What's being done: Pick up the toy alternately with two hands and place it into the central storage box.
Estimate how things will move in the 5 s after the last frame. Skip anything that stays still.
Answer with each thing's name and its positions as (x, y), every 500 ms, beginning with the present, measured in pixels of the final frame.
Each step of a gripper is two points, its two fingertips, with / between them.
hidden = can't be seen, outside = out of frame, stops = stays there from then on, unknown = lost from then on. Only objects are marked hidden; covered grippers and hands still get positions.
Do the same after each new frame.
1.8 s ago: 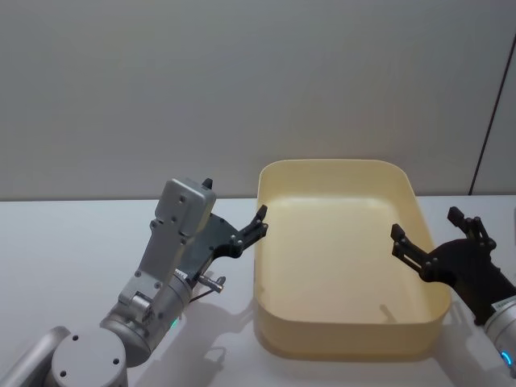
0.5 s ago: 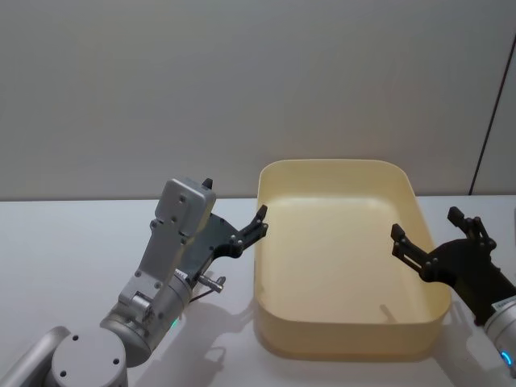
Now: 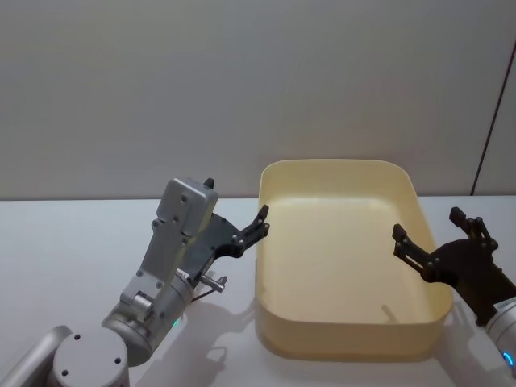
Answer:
orange toy tiger: hidden (189, 266) (189, 266) (189, 266) (189, 266) (187, 264) (187, 255) (204, 226) (222, 201) (249, 195) (285, 212)
left gripper: (210, 181)/(266, 207) (205, 189)/(260, 214) (182, 206)/(239, 230) (171, 233)/(226, 253) (163, 256)/(213, 271) (166, 262)/(202, 272) (176, 262)/(196, 265) (190, 233)/(212, 236) (208, 206)/(230, 209) (235, 190)/(257, 196) (256, 175)/(283, 185)

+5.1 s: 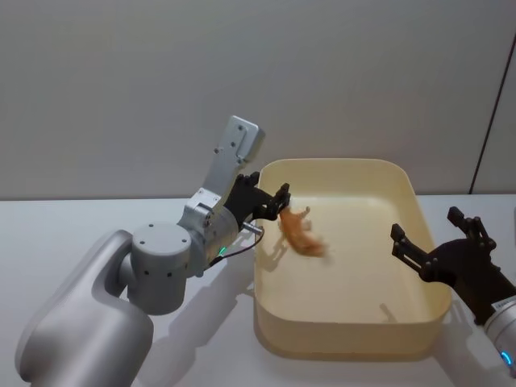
black toy panther: (487, 293) (487, 293) (487, 293) (487, 293) (487, 293) (486, 293) (480, 290) (473, 286) (472, 275) (472, 244) (452, 196)
left gripper: (256, 173)/(286, 185) (254, 170)/(294, 186) (252, 168)/(299, 186) stops
right gripper: (396, 227)/(452, 210) (399, 227)/(456, 210) (421, 235)/(477, 219) (470, 256)/(514, 242) (502, 268)/(514, 255) (479, 271)/(513, 260) (460, 274)/(498, 268) (450, 275)/(483, 272) (456, 268)/(479, 265) (453, 241)/(479, 237) (431, 195)/(460, 189)

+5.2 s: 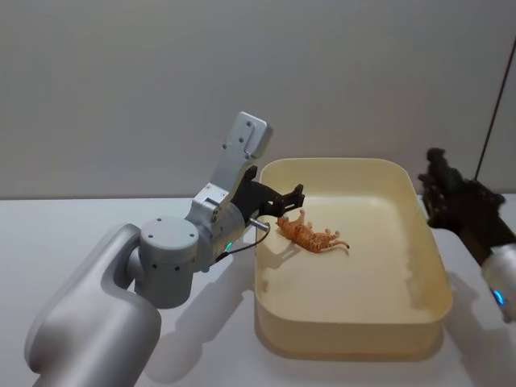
black toy panther: (444, 177) (382, 212) (320, 247) (308, 254) stops
yellow toy animal: hidden hidden hidden hidden hidden hidden hidden hidden hidden (514, 235) (485, 234)
right gripper: (422, 177)/(452, 170) (417, 170)/(460, 163) (412, 164)/(467, 155) outside outside outside outside outside outside outside outside

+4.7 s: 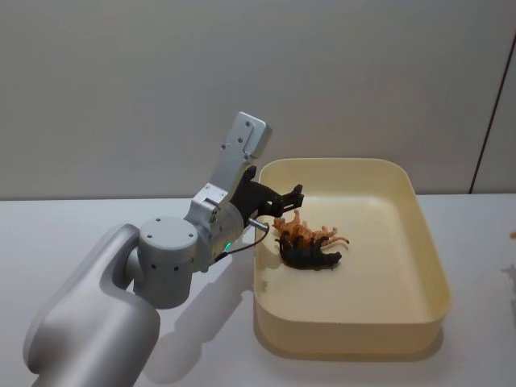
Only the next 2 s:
yellow toy animal: (514, 235) (464, 232) (413, 230) (402, 231) (400, 234)
right gripper: outside outside (404, 165)/(435, 160) (400, 162)/(440, 155) (394, 157)/(446, 149)

